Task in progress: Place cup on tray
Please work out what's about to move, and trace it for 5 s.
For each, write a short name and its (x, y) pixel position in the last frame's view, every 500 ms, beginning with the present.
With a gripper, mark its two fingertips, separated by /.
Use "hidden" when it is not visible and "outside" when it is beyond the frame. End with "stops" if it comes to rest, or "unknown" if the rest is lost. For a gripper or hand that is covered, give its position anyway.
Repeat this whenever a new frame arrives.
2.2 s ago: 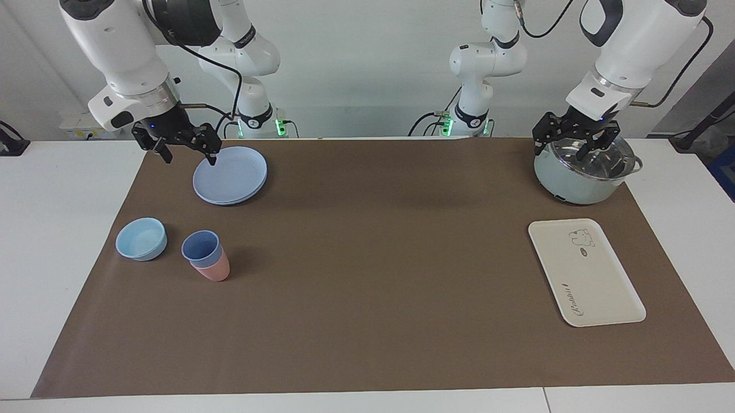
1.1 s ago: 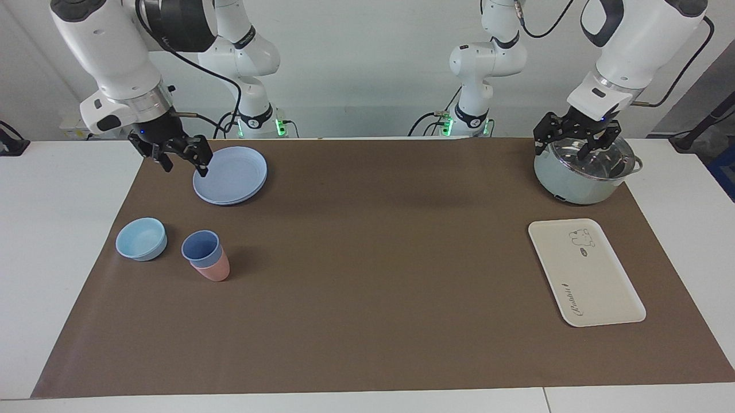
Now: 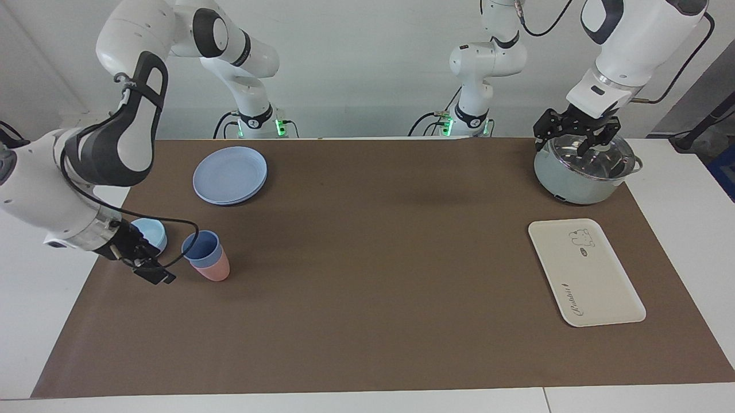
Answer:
blue cup: (206, 252) (206, 252) (206, 252) (206, 252) (210, 251) (218, 244) (234, 228) (293, 205) (339, 191) (365, 178) (378, 171)
pink cup: (209, 260) (209, 260) (209, 260) (210, 260) (213, 259) (220, 254) (236, 242) (291, 220) (335, 206) (360, 195) (372, 189)
robot's left gripper: (540, 148)/(579, 152) (540, 147)/(579, 151) (540, 147)/(579, 152) (540, 147)/(578, 152) (539, 147)/(578, 152) (540, 147)/(578, 152) (540, 147)/(578, 151) (540, 147)/(578, 151) (543, 151)/(581, 153) (490, 178)/(521, 172) (437, 167)/(460, 162)
robot's right gripper: (158, 255)/(172, 279) (169, 269)/(177, 296) (198, 262)/(203, 289) (209, 253)/(212, 280) (217, 250)/(216, 279) (226, 246)/(226, 269) (241, 232)/(244, 254) (293, 207)/(299, 229) (336, 199)/(341, 223) (360, 175)/(366, 198) (372, 179)/(376, 202)

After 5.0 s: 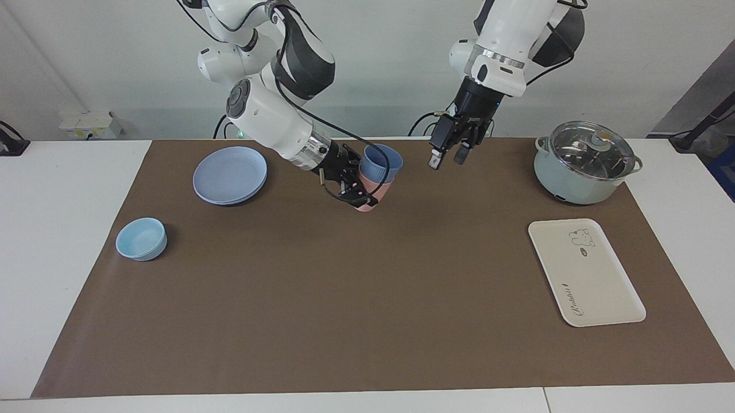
blue cup: (378, 171) (379, 171) (378, 172) (378, 172) (378, 172) (377, 172) (377, 173) (379, 172) (420, 158) (528, 183) (585, 216)
pink cup: (372, 189) (373, 189) (372, 190) (372, 190) (372, 190) (372, 191) (371, 192) (367, 194) (346, 201) (301, 230) (256, 248)
robot's left gripper: (436, 166)/(458, 162) (406, 168)/(428, 165) (396, 171)/(417, 169) (393, 169)/(413, 167) (392, 166)/(412, 163) (389, 165)/(409, 163) (392, 170)/(405, 169) (395, 169)/(399, 169) (442, 149)/(444, 149) (554, 174)/(555, 174) (612, 211)/(614, 211)
robot's right gripper: (372, 179)/(376, 202) (374, 179)/(378, 202) (372, 180)/(377, 203) (372, 181)/(376, 204) (372, 180)/(377, 204) (372, 181)/(376, 204) (371, 181)/(375, 204) (368, 183)/(372, 207) (346, 195)/(346, 220) (305, 224)/(302, 250) (261, 243)/(256, 269)

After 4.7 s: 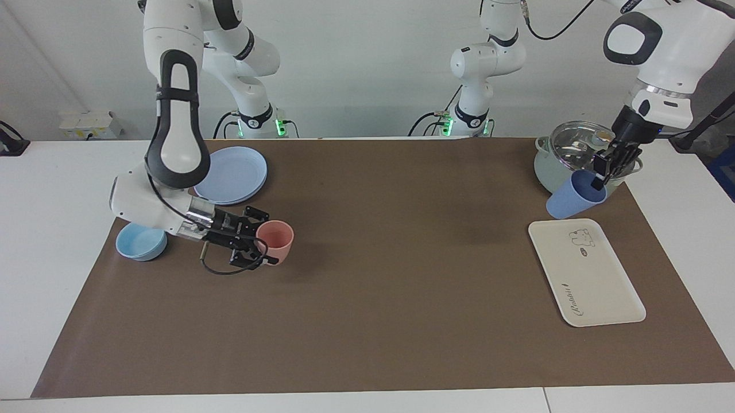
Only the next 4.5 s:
blue cup: (575, 195) (594, 235) (586, 254) stops
pink cup: (274, 242) (238, 254) (227, 254) (216, 253) stops
robot's left gripper: (599, 187)/(600, 187) (617, 231)/(618, 231) (608, 249)/(610, 248) (593, 231)/(616, 230) (567, 189)/(603, 192) (518, 168)/(555, 170) (528, 154)/(567, 157) (542, 152)/(581, 155) stops
robot's right gripper: (282, 235)/(277, 261) (250, 247)/(244, 272) (240, 245)/(232, 271) (231, 245)/(222, 271) (211, 247)/(202, 274) (176, 233)/(181, 255) (176, 217)/(205, 224) (194, 181)/(231, 182) (183, 165)/(225, 165) (175, 160)/(217, 162)

